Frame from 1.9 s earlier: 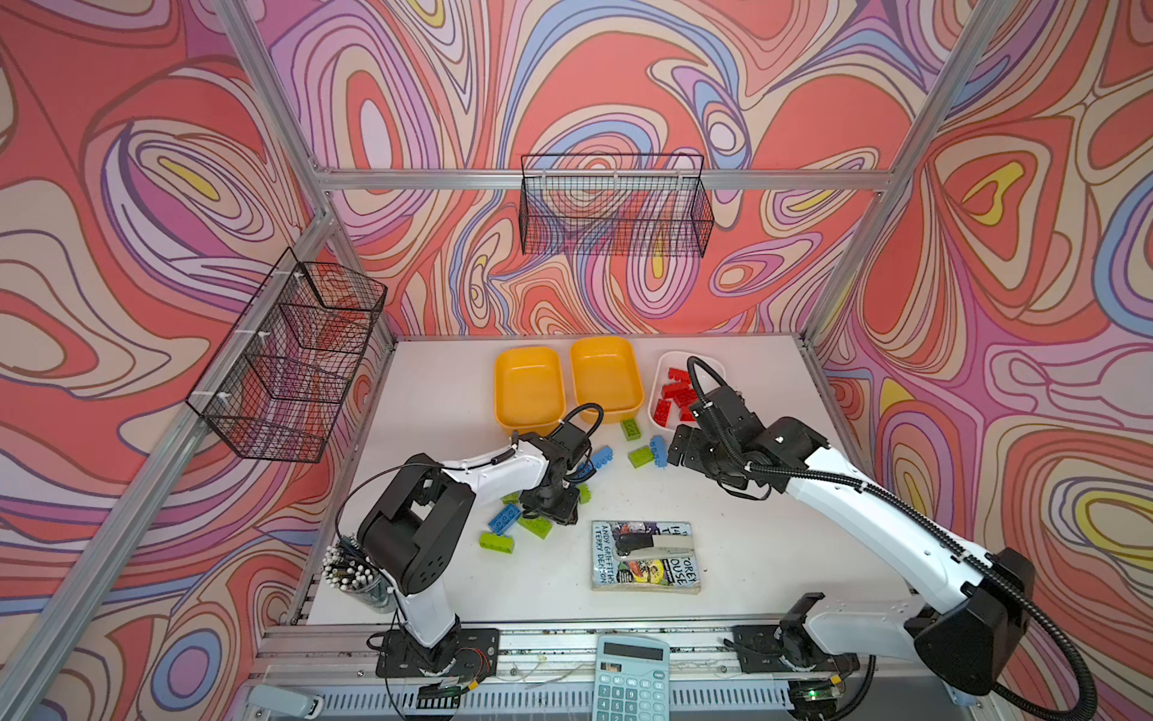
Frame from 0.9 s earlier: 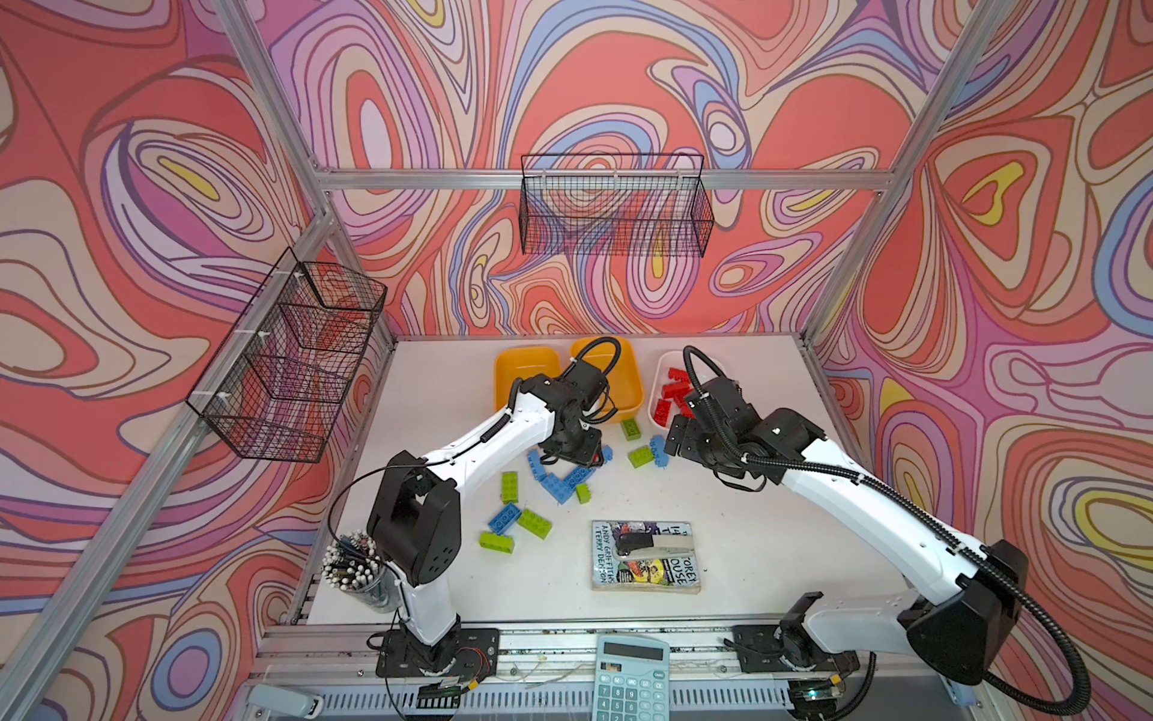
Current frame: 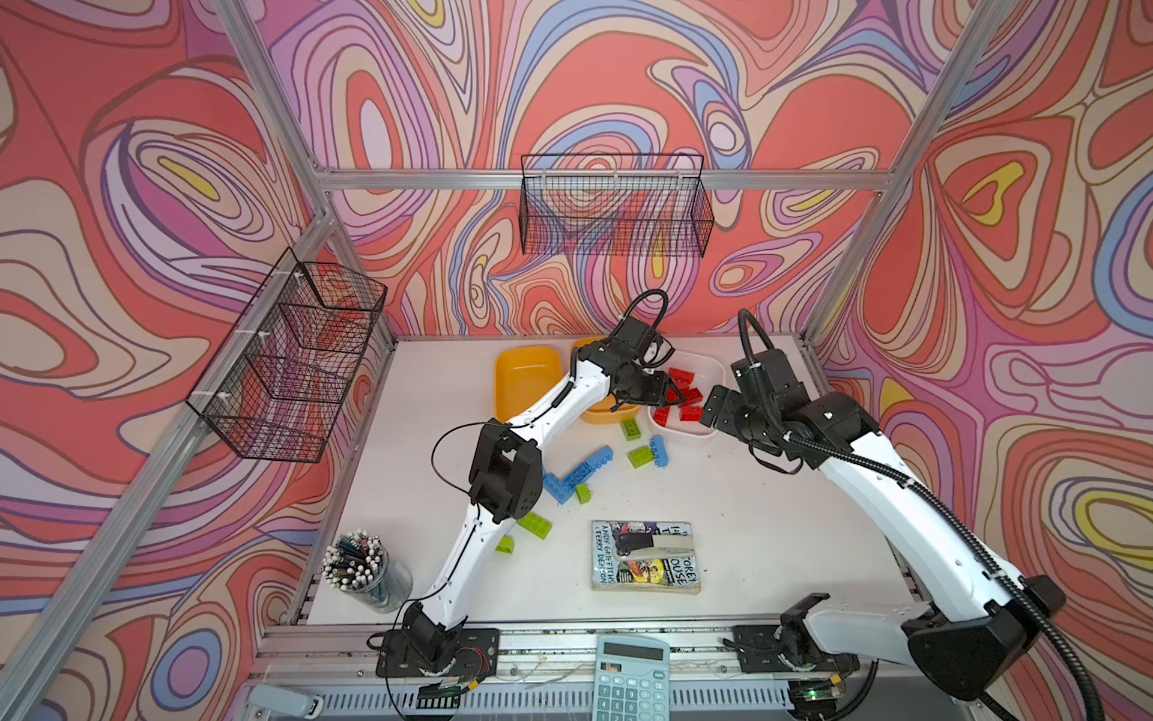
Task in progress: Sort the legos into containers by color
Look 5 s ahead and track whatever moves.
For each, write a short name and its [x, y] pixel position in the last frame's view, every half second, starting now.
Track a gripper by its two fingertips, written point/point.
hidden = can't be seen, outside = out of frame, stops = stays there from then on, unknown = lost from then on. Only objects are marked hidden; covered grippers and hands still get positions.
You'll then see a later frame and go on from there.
blue brick: [659, 451] [659, 451] [659, 451] [660, 451] [662, 452] [664, 454] [658, 436] [641, 390] [618, 388] [598, 395] [594, 400]
robot's left gripper: [656, 398]/[674, 400] [662, 394]/[692, 394] [637, 375]/[674, 375] [545, 401]/[589, 404] [492, 427]/[537, 420] [488, 421]/[533, 414] [504, 421]/[546, 413] [539, 381]/[577, 371] [551, 333]/[589, 329] [524, 348]/[564, 345] [502, 331]/[547, 330]
robot's right gripper: [706, 408]/[751, 427] [710, 385]/[755, 403] [702, 398]/[746, 413] [666, 451]/[692, 457] [651, 450]/[672, 454] [654, 445]/[668, 448] [658, 452]/[666, 453] [637, 385]/[644, 386] [608, 383]/[614, 384] [597, 382]/[619, 388] [578, 426]/[606, 429]

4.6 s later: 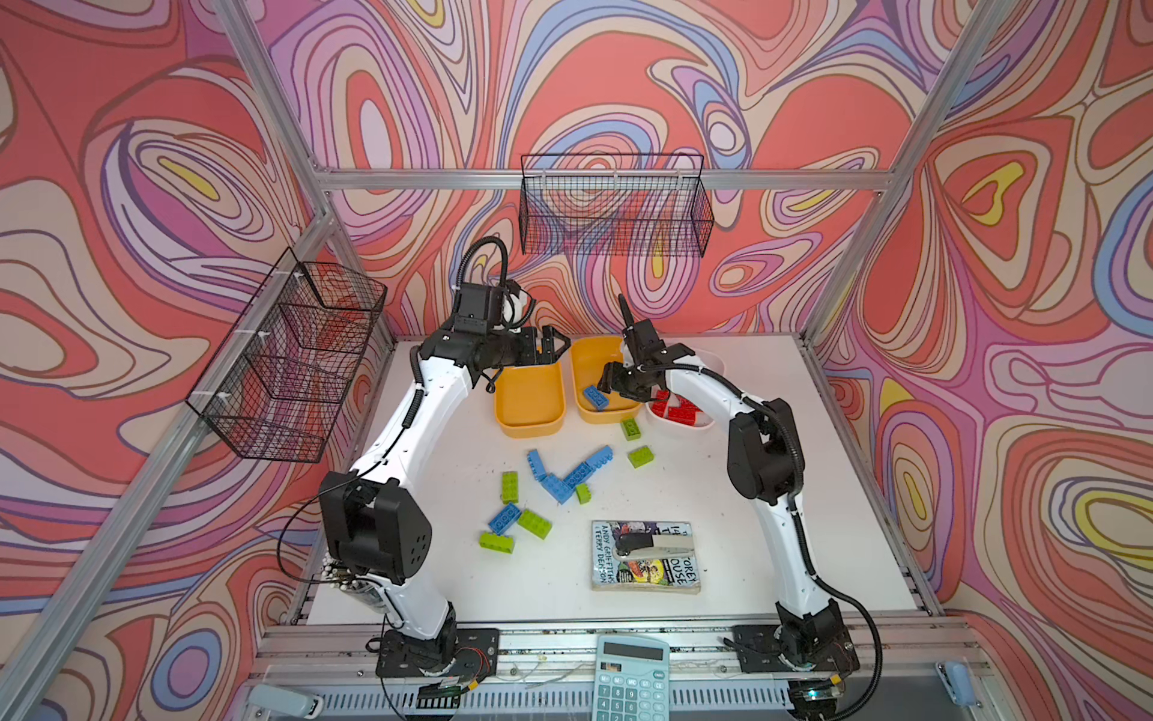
blue brick: [600, 458] [600, 458] [600, 458] [600, 459] [600, 462] [603, 461] [609, 412] [615, 408] stops
robot's left gripper: [521, 347]/[562, 344] [498, 335]/[543, 334] [483, 405]/[528, 399] [485, 456]/[527, 445] [501, 429]/[541, 421] [516, 376]/[556, 371] [524, 368]/[563, 364] [517, 427]/[555, 415] [514, 461]/[548, 445] [520, 480]/[549, 467] [525, 468]/[549, 458]
robot's right gripper: [598, 387]/[621, 393] [579, 439]/[607, 440] [587, 454]/[616, 458] [586, 453]/[614, 460] [590, 456]/[604, 460] [598, 458]/[606, 459] [608, 395]/[616, 397] [600, 390]/[622, 395] [599, 393]/[628, 398] [631, 413]/[662, 416] [646, 420]/[678, 423]

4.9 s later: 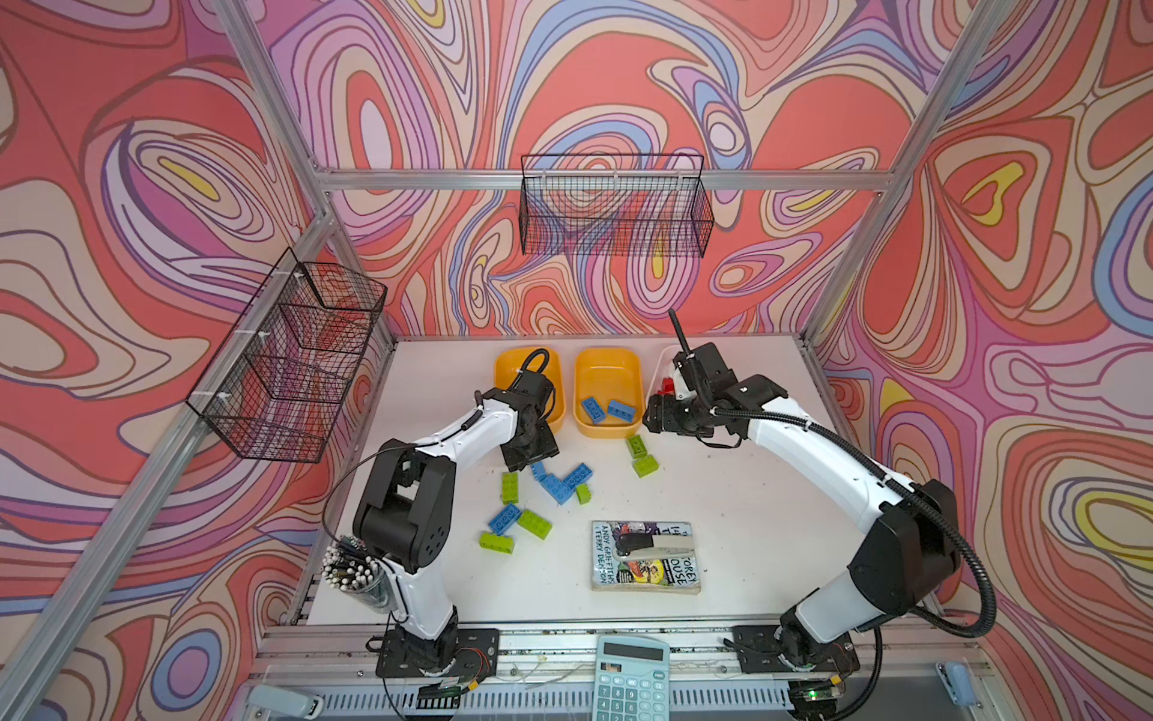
blue brick: [537, 467] [551, 441] [566, 415] [580, 389] [594, 391] stops
long green brick: [510, 487] [510, 487] [510, 487] [510, 487] [510, 487] [510, 487] [510, 487] [513, 488] [515, 479] [530, 419] [541, 388]
robot's left gripper: [525, 465]/[550, 455] [534, 468]/[541, 465] [533, 465]/[536, 464] [575, 384]/[578, 384] [587, 389]/[606, 383] [539, 424]/[562, 417] [501, 485]/[522, 478] [502, 486]/[519, 481] [509, 489]/[514, 488] [524, 396]/[529, 395] [523, 390]/[544, 387]
robot's right gripper: [645, 420]/[677, 423] [645, 414]/[678, 418] [643, 405]/[676, 409] [645, 399]/[677, 403] [653, 395]/[685, 400] [649, 386]/[681, 390] [648, 406]/[680, 410] [651, 403]/[683, 407] [647, 397]/[679, 401] stops

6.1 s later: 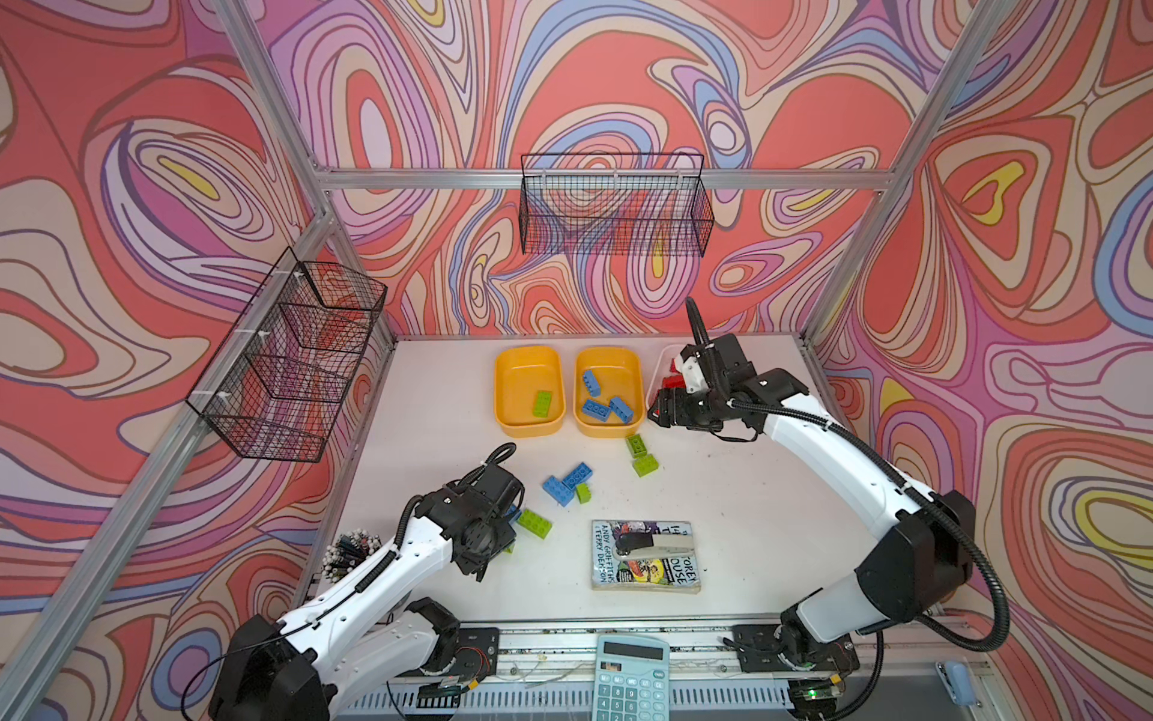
long green brick: [495, 541] hidden hidden hidden hidden [517, 402] [517, 402] hidden [517, 402] stops
robot's left gripper: [482, 555]/[500, 540] [489, 556]/[507, 541] [490, 564]/[502, 554] [486, 559]/[489, 557] [506, 474]/[509, 473] [522, 406]/[531, 403] [514, 420]/[533, 412] [521, 499]/[541, 488] [527, 532]/[547, 515] [525, 532]/[542, 517] [529, 525]/[536, 520]
robot's right gripper: [649, 415]/[681, 419] [657, 418]/[689, 421] [657, 418]/[689, 421] [651, 421]/[682, 424] [645, 407]/[676, 410] [651, 399]/[684, 403] [648, 389]/[680, 395] [647, 410]/[678, 414] [666, 423]/[698, 426] stops

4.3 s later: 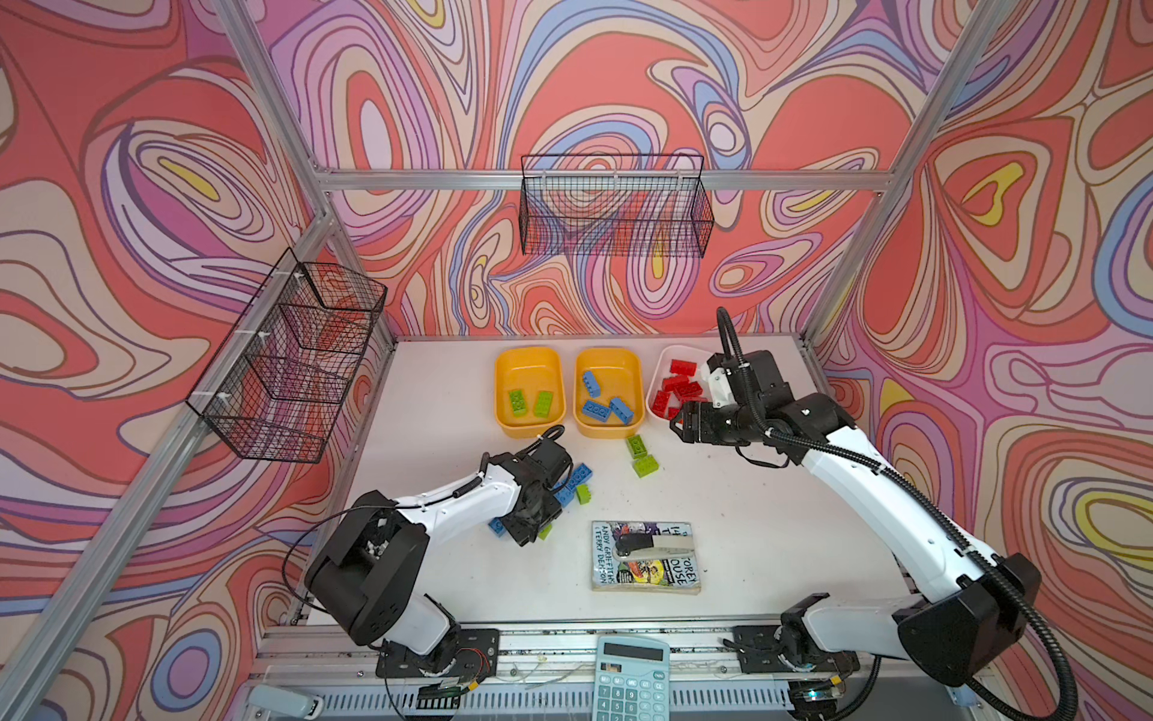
long green brick: [535, 525] [533, 526] [539, 481] [531, 402] stops
small green brick: [584, 492] [584, 492] [584, 492] [584, 492] [584, 492] [584, 492] [584, 492] [584, 492] hidden hidden [542, 416]
robot's left gripper: [527, 534]/[547, 517] [528, 532]/[537, 524] [532, 481]/[540, 477] [517, 400]/[526, 395] [507, 395]/[538, 377] [480, 423]/[521, 403] [449, 499]/[494, 477] [445, 513]/[491, 490] [445, 504]/[491, 482] [449, 470]/[494, 451] [449, 457]/[494, 438]
robot's right gripper: [671, 424]/[704, 427] [669, 427]/[702, 430] [662, 423]/[694, 426] [650, 405]/[682, 410] [643, 393]/[675, 400] [594, 435]/[625, 435] [571, 485]/[595, 482] [575, 495]/[591, 493] [571, 472]/[579, 471] [552, 399]/[559, 400] [534, 391]/[557, 394]

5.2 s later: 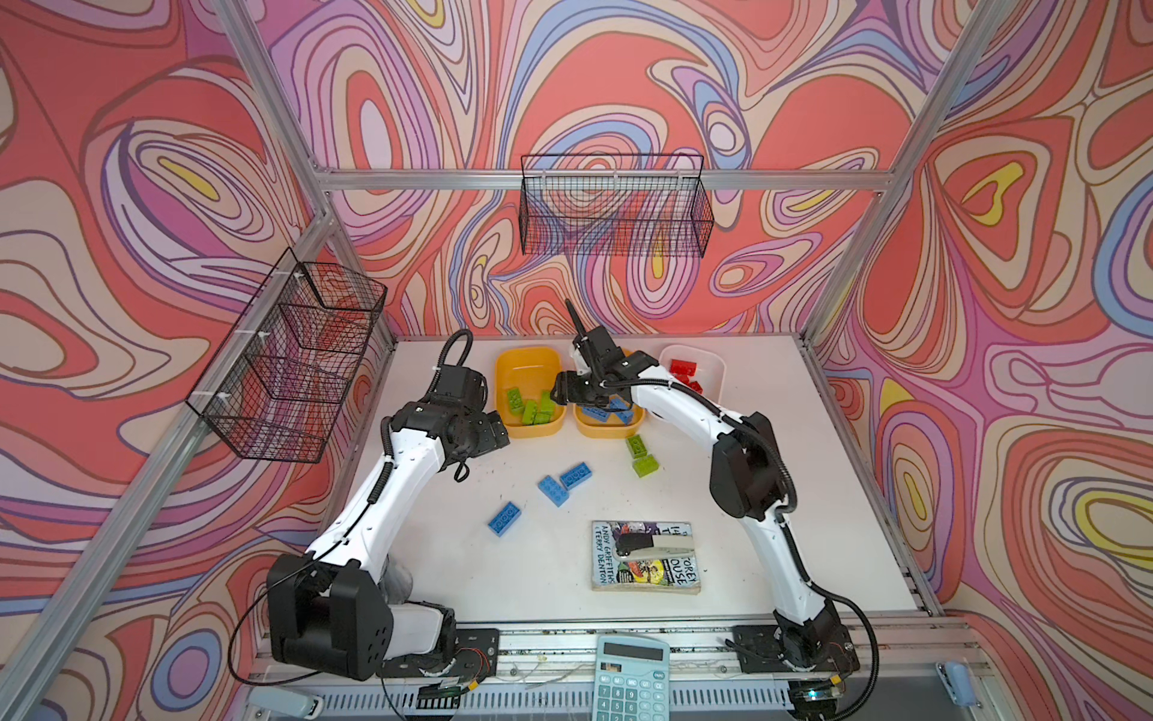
green brick: [636, 445] [636, 445] [636, 445] hidden hidden hidden [548, 406] stops
robot's left gripper: [454, 454]/[499, 437] [535, 454]/[581, 452] [544, 439]/[590, 438] [539, 437]/[585, 439] [498, 455]/[543, 448] [468, 450]/[513, 437] [461, 447]/[506, 436] [501, 459]/[545, 452] [537, 464]/[580, 461] [528, 461]/[572, 458] [528, 454]/[572, 453]
robot's right gripper: [553, 395]/[577, 397] [619, 439]/[645, 437] [625, 443]/[649, 440] [630, 448]/[639, 447] [605, 402]/[615, 403] [550, 382]/[557, 385] [527, 374]/[548, 382] [583, 413]/[612, 414] [625, 468]/[657, 465] [630, 471]/[657, 466] [627, 451]/[645, 448]

